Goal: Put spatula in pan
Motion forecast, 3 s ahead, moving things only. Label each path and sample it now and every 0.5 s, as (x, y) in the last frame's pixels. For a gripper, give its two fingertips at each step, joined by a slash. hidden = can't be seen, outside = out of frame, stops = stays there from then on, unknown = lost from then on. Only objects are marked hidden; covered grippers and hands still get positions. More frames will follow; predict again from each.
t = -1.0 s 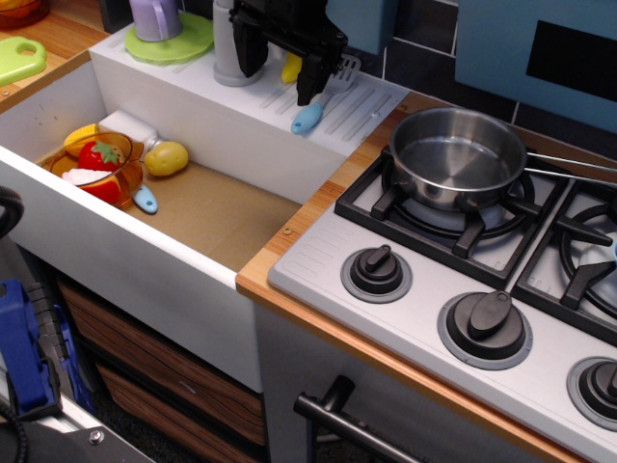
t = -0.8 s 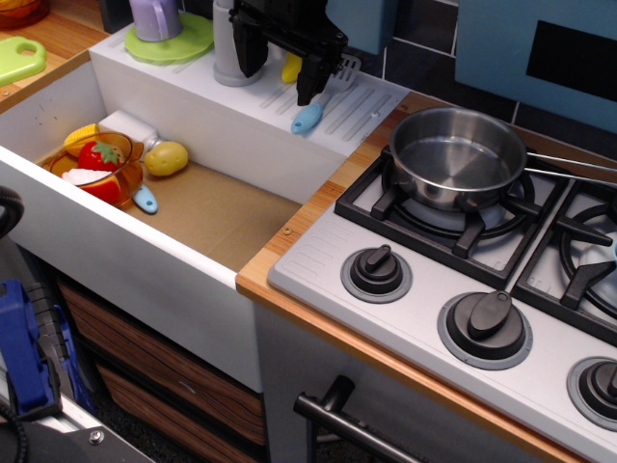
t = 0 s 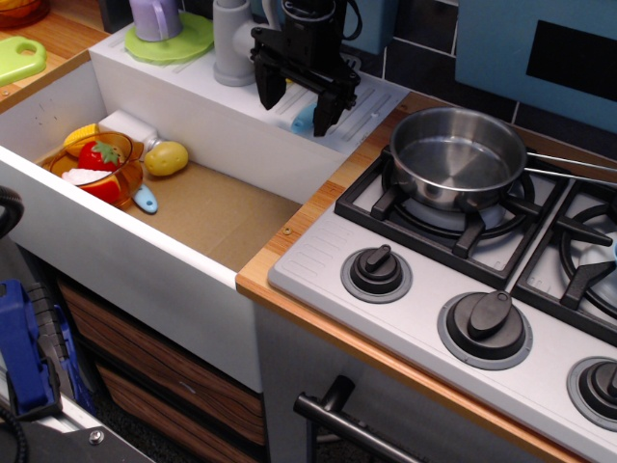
gray spatula with blue handle: (327, 94) (327, 94) (326, 94) (318, 96) (319, 112) (344, 92) (410, 64)
black robot gripper: (268, 108)/(320, 135) (266, 107)/(315, 131) (272, 109)/(318, 128) (283, 114)/(306, 125) (281, 131)/(304, 145) (303, 108)/(330, 125) (371, 83)/(401, 99)

